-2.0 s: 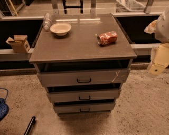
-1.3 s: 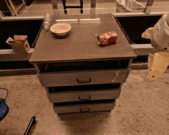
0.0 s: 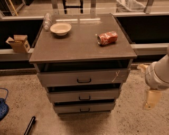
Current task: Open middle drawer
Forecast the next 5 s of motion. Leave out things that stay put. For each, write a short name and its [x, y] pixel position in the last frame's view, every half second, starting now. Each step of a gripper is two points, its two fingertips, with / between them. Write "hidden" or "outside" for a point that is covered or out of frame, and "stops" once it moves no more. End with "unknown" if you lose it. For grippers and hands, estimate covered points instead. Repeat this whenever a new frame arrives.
robot gripper: [137, 67]/[146, 109] [123, 83]/[134, 118] [118, 88]/[128, 122] [116, 89]/[126, 122] [110, 89]/[116, 122] [109, 89]/[114, 121] [109, 89]/[113, 121] [110, 89]/[115, 119] [109, 89]/[115, 118] [105, 88]/[112, 116] [101, 88]/[107, 114]

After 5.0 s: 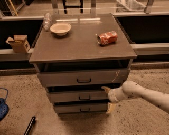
gray drawer with black handle: [84, 92] [84, 92] [84, 92] [84, 94] [84, 95] [84, 96] [84, 96] [84, 97] [84, 99] [85, 101] [85, 102]
robot gripper: [101, 88]/[107, 114] [99, 88]/[104, 111] [99, 88]/[101, 108] [99, 90]/[103, 111] [98, 91]/[104, 115] [97, 92]/[104, 116] [95, 93]/[100, 113] [95, 95]/[100, 114] [95, 100]/[102, 118] [96, 106]/[102, 119] [95, 106]/[102, 120]

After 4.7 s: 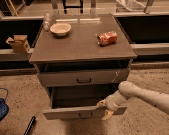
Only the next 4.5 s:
gray drawer with black handle: [85, 102] [85, 102] [85, 102] [85, 104] [85, 105] [85, 105] [85, 105] [85, 105] [85, 106] [85, 108]
robot gripper: [96, 108]/[102, 119] [94, 105]/[101, 120] [92, 103]/[100, 122] [95, 108]/[102, 123] [100, 111]/[105, 123] [103, 111]/[109, 122] [105, 107]/[114, 126] [107, 106]/[115, 128] [107, 111]/[113, 127] [108, 116]/[113, 127]

